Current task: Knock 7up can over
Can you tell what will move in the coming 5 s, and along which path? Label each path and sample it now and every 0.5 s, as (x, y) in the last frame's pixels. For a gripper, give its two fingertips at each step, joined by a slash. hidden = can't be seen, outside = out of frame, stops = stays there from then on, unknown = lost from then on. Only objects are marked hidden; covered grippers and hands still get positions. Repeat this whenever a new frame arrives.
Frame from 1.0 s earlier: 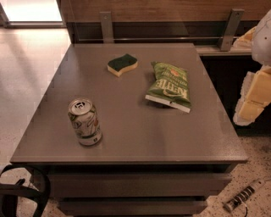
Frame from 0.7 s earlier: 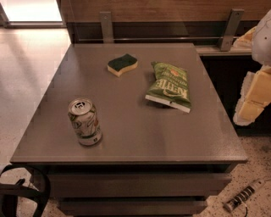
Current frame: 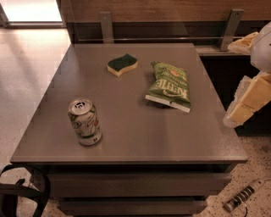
robot gripper with yellow fingers: (227, 123)/(230, 47) (203, 129)/(211, 55) (176, 131)/(188, 63) (163, 133)/(176, 66) (146, 137)/(160, 72) (127, 142)/(141, 78) (107, 147)/(123, 85) (97, 148)/(114, 88) (85, 144)/(102, 95) (82, 137)/(95, 100) (79, 130)/(88, 106)

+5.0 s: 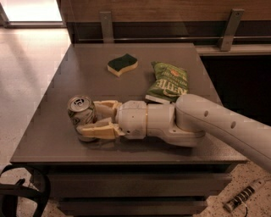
silver and green 7up can: (84, 119) (85, 115) (86, 112) (90, 107) (94, 107) (97, 110) (99, 114) (99, 119) (100, 119) (100, 118) (101, 115)
robot gripper with yellow fingers: (79, 130)/(88, 106) (80, 127)/(89, 103) (81, 124)/(89, 100) (86, 119)/(93, 96) (90, 119)/(96, 96) (92, 123)/(97, 101) (94, 127)/(99, 105) (95, 133)/(100, 111) (96, 133)/(101, 111) (96, 132)/(101, 110) (97, 130)/(102, 108)

